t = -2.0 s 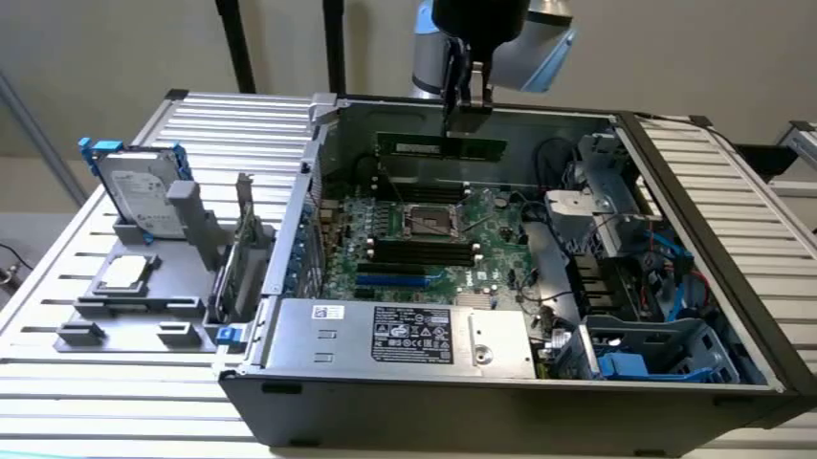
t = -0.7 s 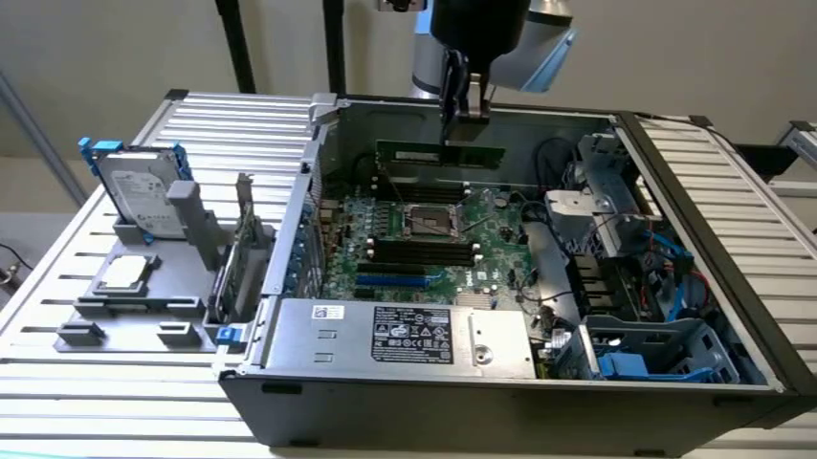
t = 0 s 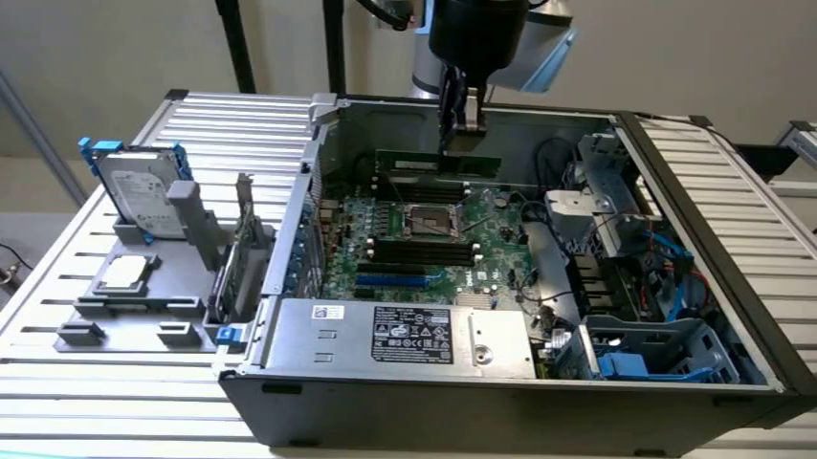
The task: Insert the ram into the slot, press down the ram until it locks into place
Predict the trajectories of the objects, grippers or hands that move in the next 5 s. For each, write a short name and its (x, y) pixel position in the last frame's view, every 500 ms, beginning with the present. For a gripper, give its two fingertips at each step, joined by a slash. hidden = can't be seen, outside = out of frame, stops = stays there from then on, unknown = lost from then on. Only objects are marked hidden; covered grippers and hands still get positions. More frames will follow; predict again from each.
green RAM stick: (438, 164) (437, 170) (436, 176) (435, 182) (434, 189) (434, 195) (433, 200) (432, 206) (431, 212) (431, 218) (430, 224)
black robot gripper: (448, 161)/(448, 157) (447, 167)/(447, 163) (446, 173)/(446, 170) (446, 180)/(446, 176) (445, 186)/(445, 182) (444, 193)/(444, 189) (443, 199)/(443, 195) (442, 205)/(442, 201) (440, 210)/(440, 207) (439, 217)/(439, 213) (439, 223)/(439, 219)

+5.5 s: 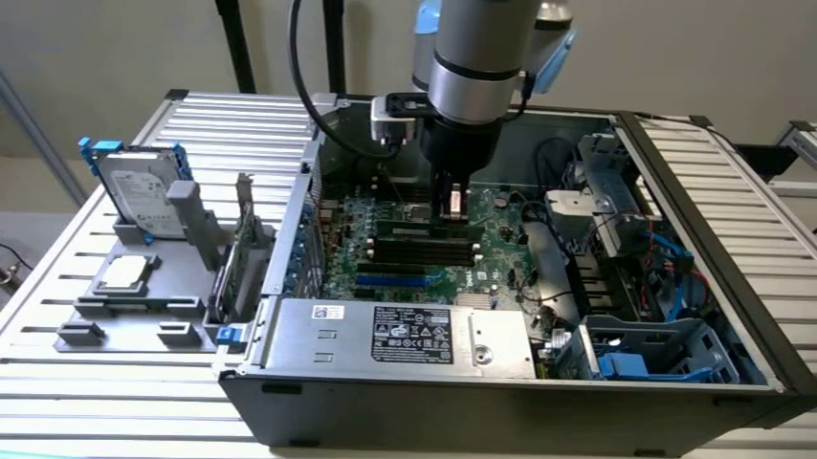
green RAM stick: (429, 231) (428, 235) (428, 240) (427, 244) (427, 245) stops
black robot gripper: (438, 229)/(438, 226) (437, 234)/(437, 230) (437, 239)/(437, 235) (436, 242)/(436, 239) (436, 243)/(436, 239) stops

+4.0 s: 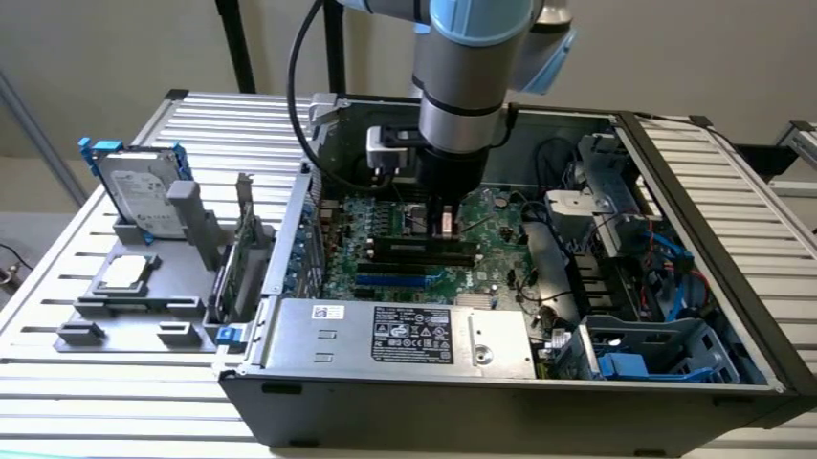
black robot gripper: (433, 246)/(433, 242) (432, 247)/(432, 243) (431, 247)/(431, 244) (431, 248)/(431, 244) (431, 248)/(431, 245) (431, 249)/(431, 245) (430, 249)/(430, 245) (430, 250)/(430, 246) (430, 253)/(430, 243) (431, 247)/(431, 236) (431, 236)/(431, 224)

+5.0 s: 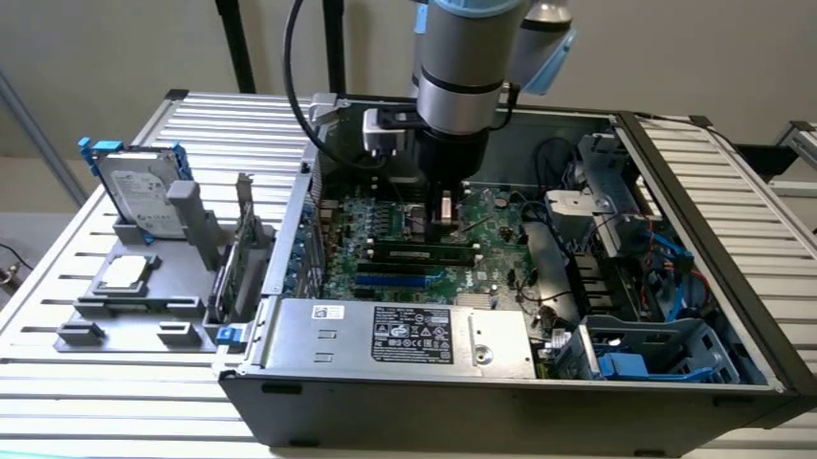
black robot gripper: (431, 236)/(431, 224) (431, 234)/(431, 223) (430, 232)/(430, 222) (430, 233)/(430, 224) (429, 233)/(429, 227) (429, 234)/(429, 229) (428, 237)/(428, 232) stops

